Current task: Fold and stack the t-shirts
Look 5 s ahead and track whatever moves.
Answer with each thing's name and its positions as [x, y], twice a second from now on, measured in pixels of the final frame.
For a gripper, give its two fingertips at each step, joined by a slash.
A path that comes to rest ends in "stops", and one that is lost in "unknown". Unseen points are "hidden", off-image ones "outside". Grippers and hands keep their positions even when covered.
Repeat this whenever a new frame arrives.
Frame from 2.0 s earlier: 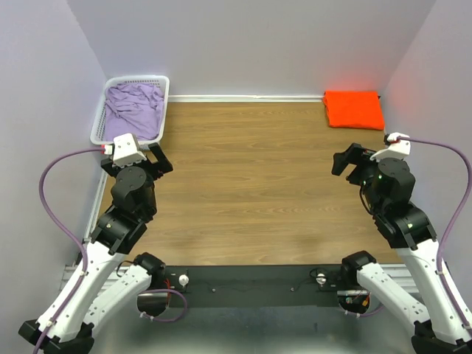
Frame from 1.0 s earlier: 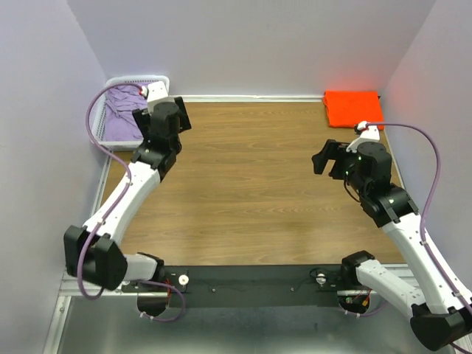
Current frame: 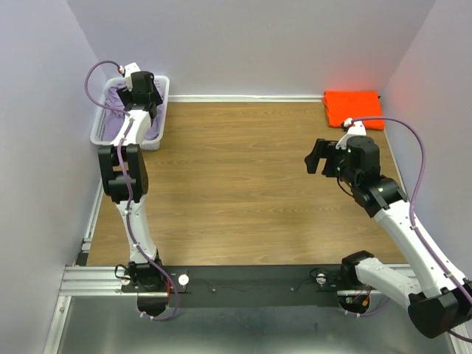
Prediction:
purple t-shirt: [133, 111] [133, 111] [135, 110] [174, 133] [233, 171] [292, 208] [296, 212] [297, 212] [301, 206] [307, 193] [308, 190]
robot's left gripper: [132, 107]/[149, 99] [148, 109]/[148, 109] [142, 98]/[142, 98] [147, 48]/[147, 48] [228, 49]/[228, 49] [209, 123]/[231, 126] [209, 181]/[228, 183] [212, 187]/[229, 190] [215, 191]/[232, 195] [221, 202]/[237, 206] [240, 216]/[252, 221]
robot's right gripper: [307, 158]/[331, 159] [305, 160]/[329, 160] [304, 160]/[329, 159] [306, 156]/[331, 156] [317, 149]/[343, 150] [310, 154]/[334, 156] [305, 185]/[323, 190] [297, 180]/[310, 183] [310, 158]/[318, 162] [316, 144]/[324, 149] [311, 152]/[322, 157]

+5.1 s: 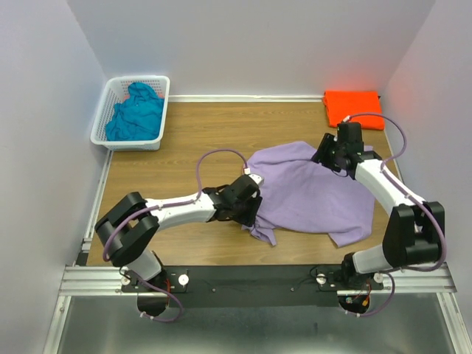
purple t-shirt: [308, 190] [308, 190] [308, 190] [308, 190] [308, 190] [303, 190] [295, 180] [294, 162] stops
robot's left gripper: [242, 216]/[254, 221] [239, 219]/[251, 225] [240, 217]/[252, 222] [240, 222]/[251, 227] [250, 225]/[250, 225] [215, 200]/[215, 200] [192, 180]/[192, 180] [187, 172]/[187, 172] [193, 166]/[193, 166] [192, 166]/[192, 166] [185, 161]/[185, 161]
robot's right gripper: [312, 159]/[323, 164] [316, 167]/[327, 172] [316, 170]/[327, 175] [316, 172]/[328, 177] [316, 172]/[328, 177] [316, 183]/[328, 188] [317, 182]/[328, 188] [326, 155]/[338, 162] [322, 185]/[333, 190] [310, 203]/[322, 205] [324, 201]/[324, 201]

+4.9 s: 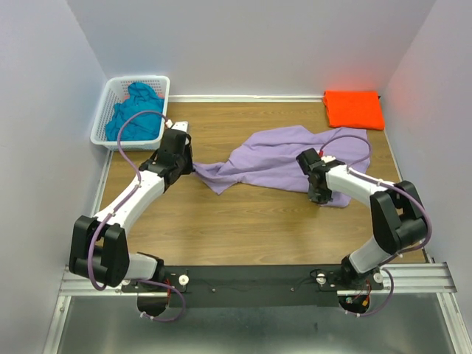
purple t-shirt: [294, 161] [281, 159] [282, 175] [281, 174] [276, 164] [275, 160] [275, 159] [274, 158] [269, 150] [243, 98] [233, 121]
robot's left gripper: [189, 164]/[189, 164] [170, 154]/[170, 154] [170, 160]/[170, 160] [169, 166]/[169, 166] [168, 169]/[168, 169] [170, 169]/[170, 169] [172, 168]/[172, 168] [172, 168]/[172, 168] [165, 138]/[165, 138] [103, 23]/[103, 23] outside
robot's right gripper: [321, 202]/[321, 202] [337, 199]/[337, 199] [315, 203]/[330, 207] [312, 182]/[324, 186] [303, 153]/[315, 156] [315, 165]/[331, 170] [324, 200]/[334, 205] [324, 206]/[332, 210] [332, 168]/[332, 168] [394, 52]/[394, 52] [471, 84]/[471, 84]

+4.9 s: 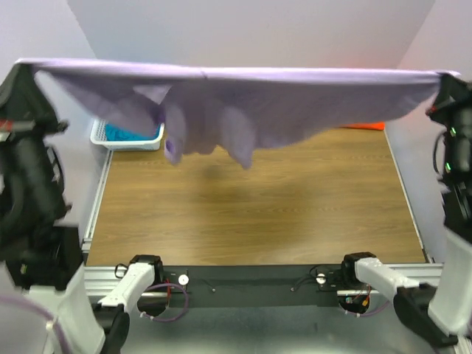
purple t-shirt: [230, 105] [246, 188] [256, 207] [260, 184] [260, 185] [260, 188] [260, 191] stops
robot's left gripper: [16, 60]/[16, 60] [54, 74]/[54, 74] [172, 115]/[172, 115] [183, 112]/[183, 112] [187, 117]/[187, 117] [186, 122]/[186, 122] [188, 142]/[188, 142] [189, 149]/[189, 149] [192, 170]/[192, 170] [196, 159]/[196, 159] [199, 131]/[199, 131]
robot's right gripper: [450, 74]/[450, 74] [428, 100]/[428, 100] [350, 155]/[350, 155] [344, 142]/[344, 142] [343, 138]/[343, 138] [348, 146]/[348, 146] [348, 149]/[348, 149] [348, 151]/[348, 151] [339, 156]/[348, 158] [285, 148]/[295, 148] [237, 159]/[241, 155]

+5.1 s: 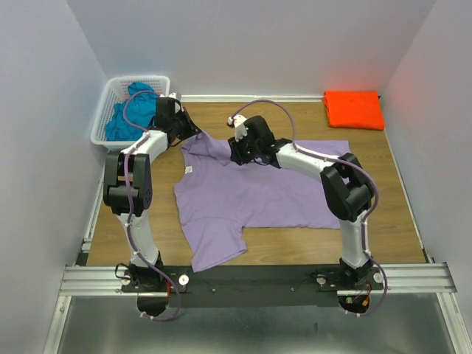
robot's left gripper: [200, 130]/[200, 130] [200, 132]/[200, 132] [200, 132]/[200, 132] [198, 131]/[198, 131] [195, 142]/[195, 142] [194, 160]/[194, 160] [192, 166]/[192, 166] [195, 180]/[195, 180] [196, 183]/[196, 183] [197, 194]/[197, 194] [175, 151]/[189, 144]
robot's right gripper: [231, 159]/[236, 156] [222, 164]/[226, 160] [223, 163]/[223, 163] [224, 158]/[224, 158] [230, 162]/[230, 162] [235, 170]/[235, 170] [238, 174]/[238, 174] [240, 178]/[240, 178] [241, 179]/[241, 179] [244, 186]/[246, 184] [281, 149]/[291, 147]

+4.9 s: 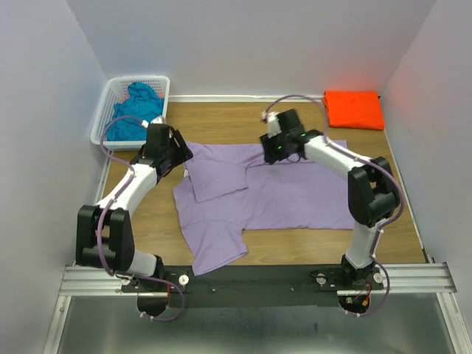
purple t-shirt: [260, 195] [260, 195] [263, 193] [268, 191] stops
robot's left gripper: [177, 161]/[191, 154] [180, 143]/[187, 141] [182, 146]/[183, 146] [179, 148]/[179, 148] [190, 132]/[195, 131] [196, 140]/[200, 139] [198, 139]/[198, 139] [194, 141]/[194, 141] [190, 140]/[198, 137] [185, 137]/[198, 133] [190, 158]/[203, 155]
robot's right gripper: [264, 161]/[273, 156] [328, 137]/[336, 140] [331, 145]/[337, 149] [344, 145]/[350, 149] [343, 145]/[349, 149] [343, 145]/[349, 149] [343, 145]/[349, 149] [345, 144]/[351, 148] [346, 143]/[353, 148] [363, 150]/[367, 154] [359, 155]/[362, 159]

